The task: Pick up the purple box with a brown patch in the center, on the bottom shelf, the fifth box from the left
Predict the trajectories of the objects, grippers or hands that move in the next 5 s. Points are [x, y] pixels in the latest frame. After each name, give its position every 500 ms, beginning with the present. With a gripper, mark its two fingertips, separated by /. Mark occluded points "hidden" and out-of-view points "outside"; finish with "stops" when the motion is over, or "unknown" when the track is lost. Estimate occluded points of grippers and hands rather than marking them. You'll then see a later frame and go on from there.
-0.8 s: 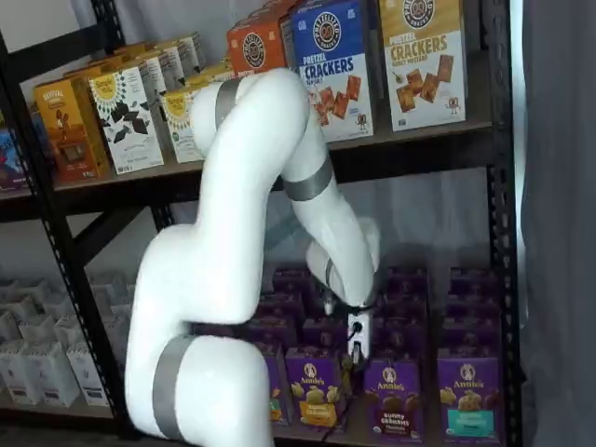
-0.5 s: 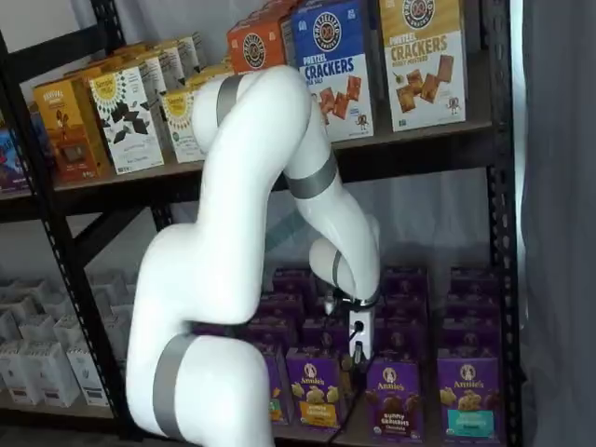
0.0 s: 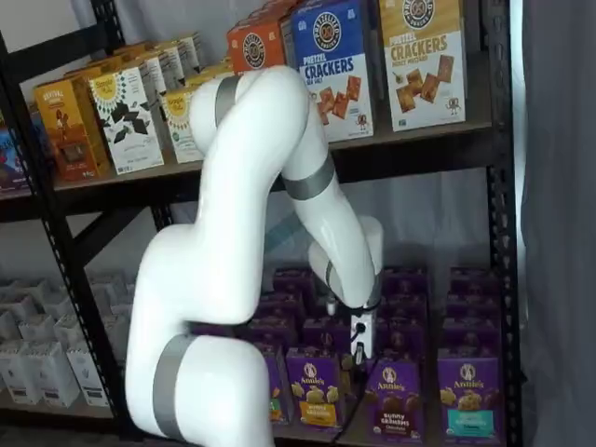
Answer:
purple Annie's chocolate Bunny Grahams box: [394, 398] [394, 398] [394, 398] [394, 398] [394, 398] [393, 398] [393, 398] [393, 400] [392, 403] [386, 408] [381, 414]
gripper: [360, 380]/[365, 346] [365, 375]/[369, 341] [370, 373]/[374, 340] [378, 379]/[382, 349] [379, 387]/[382, 356] [378, 389]/[381, 360] [379, 386]/[381, 363] [380, 385]/[382, 368] [380, 382]/[381, 371] [379, 385]/[380, 374] [370, 392]/[371, 380]

